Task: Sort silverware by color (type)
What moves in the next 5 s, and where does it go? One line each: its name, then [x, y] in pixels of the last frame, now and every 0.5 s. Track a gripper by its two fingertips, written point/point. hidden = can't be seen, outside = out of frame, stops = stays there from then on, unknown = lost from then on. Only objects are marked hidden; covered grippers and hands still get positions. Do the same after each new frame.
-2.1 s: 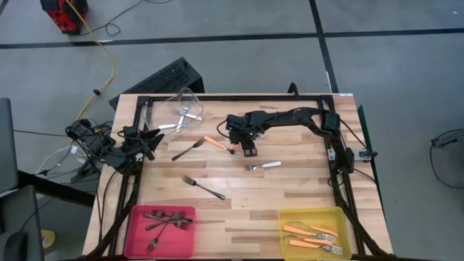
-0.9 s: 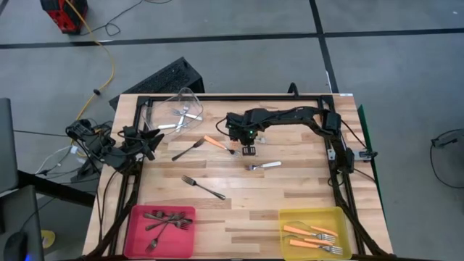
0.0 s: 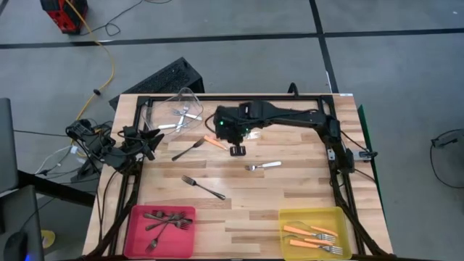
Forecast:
orange-handled fork: [236, 128] hidden hidden hidden [289, 234] [323, 217] [319, 219] [316, 221] stops
robot's right gripper: [228, 138]/[228, 135] [231, 177]/[230, 173] [260, 208]/[260, 203] [272, 227]/[273, 222] [287, 244]/[289, 239] [310, 226]/[311, 222] [312, 223]/[313, 219] [309, 224]/[309, 220] [308, 223]/[308, 219] [305, 220]/[305, 216] [307, 224]/[307, 221]

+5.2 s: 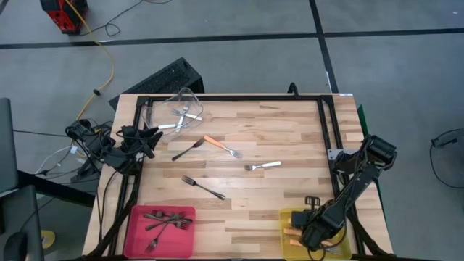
robot's right gripper: [306, 225]/[306, 221] [305, 225]/[306, 217] [306, 222]/[307, 214] [294, 216]/[295, 207] [250, 184]/[251, 175] [223, 145]/[226, 138] [218, 144]/[221, 136] [219, 148]/[222, 139] [222, 150]/[225, 141] [224, 151]/[227, 143] [226, 149]/[228, 146]

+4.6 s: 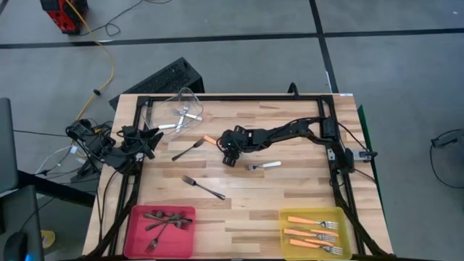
orange-handled fork: [223, 146] [223, 146] [222, 144] [221, 142] [234, 164] [262, 194] [298, 215] [316, 220] [313, 222] [313, 224] [313, 227]
robot's right gripper: [224, 151]/[227, 143] [227, 148]/[228, 146] [226, 146]/[227, 145] [224, 139]/[224, 138] [236, 164]/[237, 163] [261, 202]/[261, 201] [303, 220]/[303, 218] [328, 222]/[329, 221] [318, 223]/[318, 221] [315, 228]/[316, 227] [318, 233]/[318, 232]

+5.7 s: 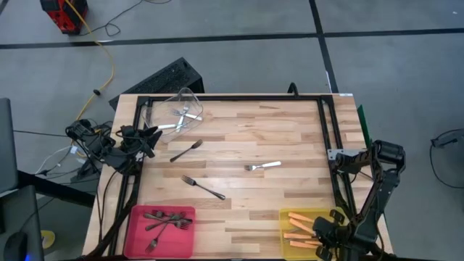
robot's left gripper: [158, 127]/[162, 131] [158, 127]/[162, 131] [158, 127]/[162, 131] [158, 127]/[162, 131] [158, 127]/[162, 131] [165, 138]/[168, 142] [169, 144]/[171, 150] [178, 152]/[180, 160] [192, 162]/[192, 171] [205, 171]/[202, 180] [207, 182]/[203, 190]
robot's right gripper: [317, 236]/[318, 234] [319, 237]/[320, 234] [317, 240]/[320, 232] [312, 237]/[315, 229] [280, 215]/[284, 207] [240, 186]/[243, 177] [225, 177]/[227, 168] [227, 183]/[228, 174] [227, 183]/[229, 174] [231, 187]/[232, 178] [233, 189]/[235, 180]

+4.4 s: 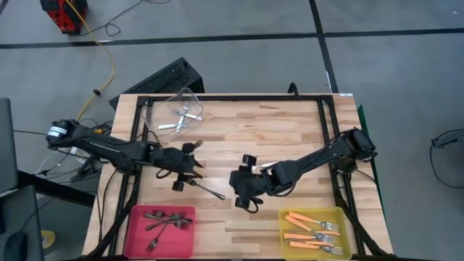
large dark metal fork: [204, 188] [204, 188] [204, 187] [205, 183] [202, 173] [192, 168] [180, 171] [184, 172] [188, 172] [191, 170] [194, 167]
robot's left gripper: [203, 168]/[201, 176] [206, 182]/[202, 189] [205, 184]/[201, 189] [204, 184]/[204, 185] [203, 173]/[203, 173] [193, 166]/[193, 166] [183, 171]/[183, 171] [181, 173]/[181, 173] [190, 172]/[190, 172] [194, 174]/[194, 174] [196, 164]/[196, 164]
robot's right gripper: [229, 185]/[231, 176] [233, 189]/[234, 180] [234, 191]/[235, 182] [235, 194]/[236, 185] [236, 198]/[238, 188] [223, 196]/[224, 186] [201, 191]/[201, 180] [197, 183]/[197, 171] [197, 183]/[196, 171] [197, 182]/[196, 166] [196, 180]/[196, 163]

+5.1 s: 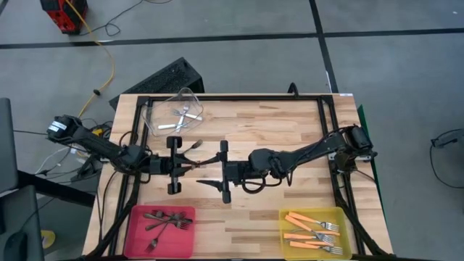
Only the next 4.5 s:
large dark metal fork: [194, 166] [196, 166] [199, 167] [199, 167] [199, 172] [199, 181] [178, 193] [167, 202] [168, 205] [170, 208]
robot's left gripper: [198, 165]/[198, 165] [199, 167]/[199, 167] [203, 166]/[203, 166] [204, 165]/[204, 165] [205, 167]/[205, 171] [192, 157]/[193, 166] [167, 132]/[169, 142] [155, 122]/[156, 132] stops
robot's right gripper: [196, 180]/[196, 163] [196, 174]/[198, 158] [196, 172]/[197, 157] [197, 166]/[197, 165] [198, 169]/[198, 168] [200, 179]/[200, 178] [186, 200]/[186, 199] [160, 211]/[160, 210] [165, 207]/[164, 207] [168, 212]/[168, 211]

